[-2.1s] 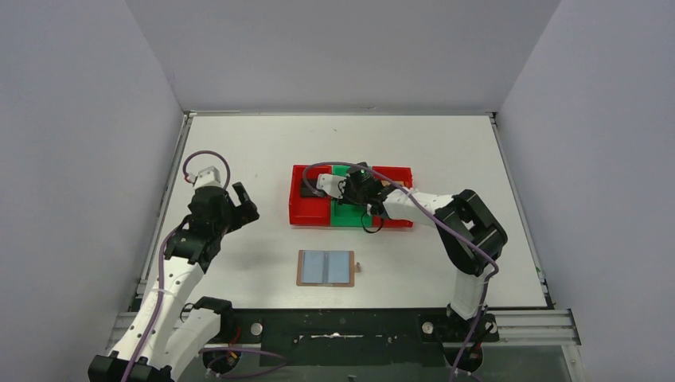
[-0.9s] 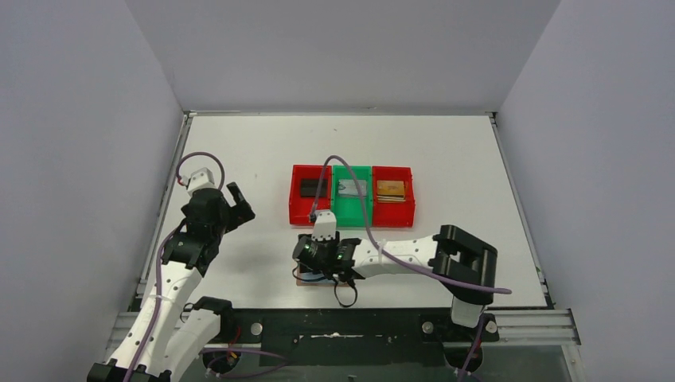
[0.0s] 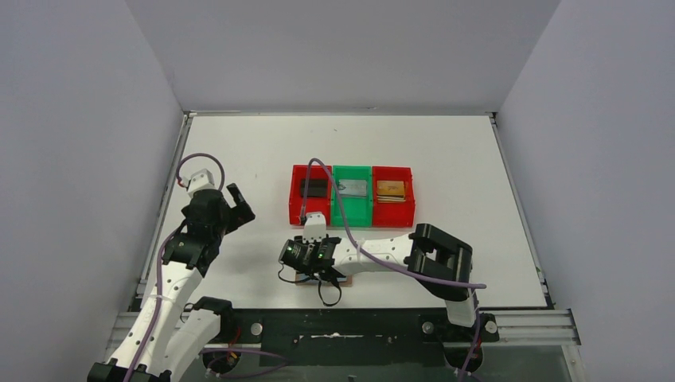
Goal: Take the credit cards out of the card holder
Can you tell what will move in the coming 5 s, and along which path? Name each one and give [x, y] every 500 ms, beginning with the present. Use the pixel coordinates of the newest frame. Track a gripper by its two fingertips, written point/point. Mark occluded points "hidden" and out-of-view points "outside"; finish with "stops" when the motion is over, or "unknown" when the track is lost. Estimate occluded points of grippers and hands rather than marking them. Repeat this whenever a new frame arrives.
left gripper: [232, 185]/[253, 216] [232, 185]/[254, 216] [233, 185]/[255, 217] [233, 185]/[255, 217] [234, 186]/[255, 217] [249, 195]/[274, 222] [270, 214]/[299, 243] [291, 229]/[316, 261] [297, 236]/[320, 269] [300, 238]/[321, 272] [304, 237]/[323, 270]
right gripper: [291, 260]/[301, 274] [294, 258]/[301, 273] [290, 256]/[299, 271] [287, 256]/[297, 271] [295, 256]/[303, 271] [311, 257]/[320, 270] [313, 258]/[322, 267] [315, 258]/[323, 266] [315, 257]/[323, 266] [316, 255]/[327, 265] [327, 249]/[341, 261]

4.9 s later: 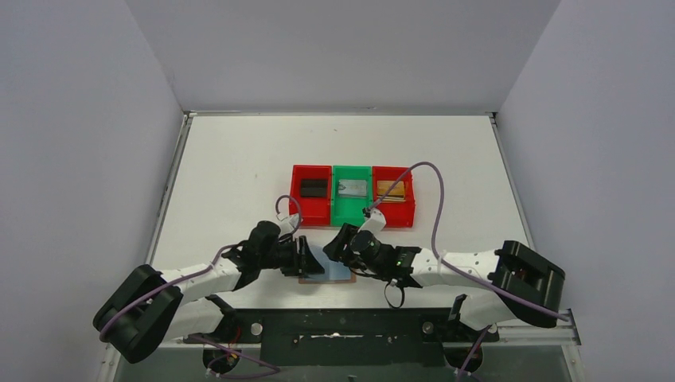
left gripper: [304, 237]/[324, 271] [303, 233]/[321, 261] [315, 232]/[331, 266] [329, 236]/[343, 271] [337, 233]/[351, 268] [323, 225]/[341, 255] [322, 233]/[338, 267] [316, 229]/[330, 260] [276, 213]/[296, 241] [243, 201]/[270, 226] [244, 201]/[273, 226]
right gripper: [325, 249]/[340, 261] [338, 248]/[352, 263] [350, 249]/[364, 264] [355, 250]/[368, 265] [356, 252]/[369, 267] [356, 248]/[371, 267] [351, 251]/[366, 269] [349, 251]/[363, 269] [324, 255]/[335, 272] [299, 259]/[308, 275] [292, 262]/[304, 275]

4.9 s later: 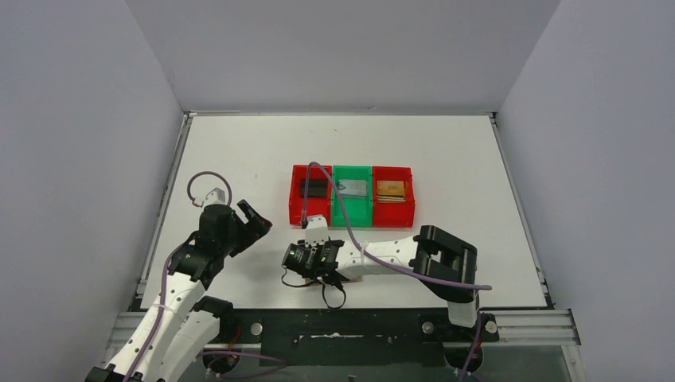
left gripper: [243, 201]/[271, 225] [253, 205]/[283, 231] [267, 212]/[297, 240] [293, 225]/[316, 255] [305, 229]/[326, 261] [304, 226]/[328, 256] [308, 223]/[330, 253] [302, 216]/[329, 244] [310, 222]/[328, 250] [314, 228]/[329, 256] [314, 231]/[330, 261]
right gripper: [290, 262]/[302, 275] [306, 261]/[316, 275] [322, 261]/[332, 274] [323, 261]/[334, 272] [325, 261]/[335, 271] [324, 261]/[335, 271] [327, 260]/[337, 270] [325, 261]/[336, 271] [322, 262]/[334, 273] [324, 260]/[336, 272] [330, 255]/[344, 269]

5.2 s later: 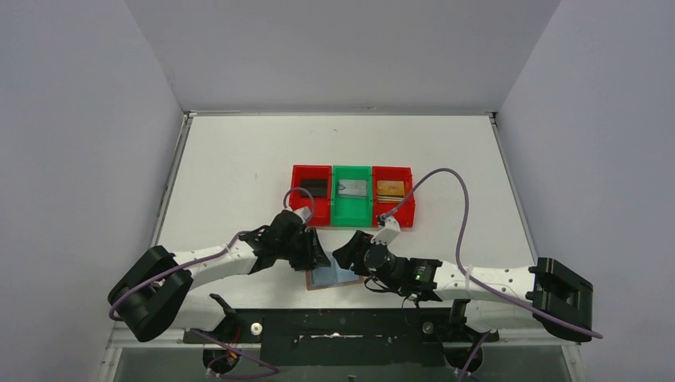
left gripper: [314, 232]/[331, 264] [314, 234]/[329, 268] [325, 231]/[338, 265] [339, 234]/[350, 270] [342, 239]/[350, 274] [340, 240]/[347, 274] [340, 238]/[346, 272] [340, 237]/[345, 271] [346, 235]/[349, 268] [335, 232]/[342, 262] [308, 226]/[325, 256]
right gripper: [333, 253]/[347, 268] [343, 253]/[356, 268] [355, 254]/[365, 268] [359, 259]/[369, 271] [356, 258]/[366, 272] [351, 256]/[363, 271] [351, 256]/[363, 271] [350, 255]/[363, 270] [354, 256]/[365, 271] [350, 256]/[361, 270] [339, 256]/[350, 269]

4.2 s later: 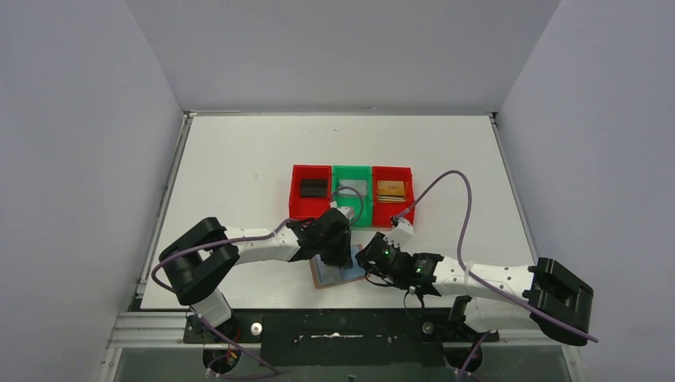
left gripper: [349, 234]/[351, 266] [323, 229]/[334, 259] [296, 224]/[317, 253] [292, 225]/[315, 254] [298, 229]/[319, 259] [305, 233]/[323, 266] [311, 234]/[324, 267] stops
right gripper: [356, 256]/[367, 271] [345, 256]/[356, 270] [334, 256]/[345, 268] [329, 260]/[340, 270] [330, 263]/[341, 272] [332, 264]/[343, 273] stops

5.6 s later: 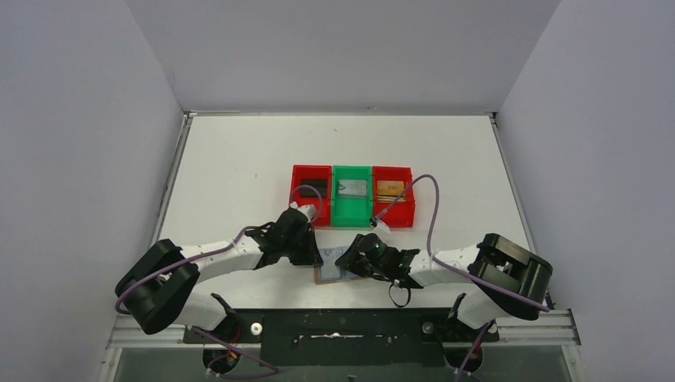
left gripper: [314, 238]/[323, 265] [315, 238]/[321, 265] [315, 238]/[320, 265] [317, 236]/[323, 263] [320, 233]/[329, 262] [320, 235]/[328, 263] [320, 235]/[327, 263] [321, 235]/[328, 263] [325, 230]/[334, 259] [328, 234]/[337, 263] [327, 237]/[336, 266]

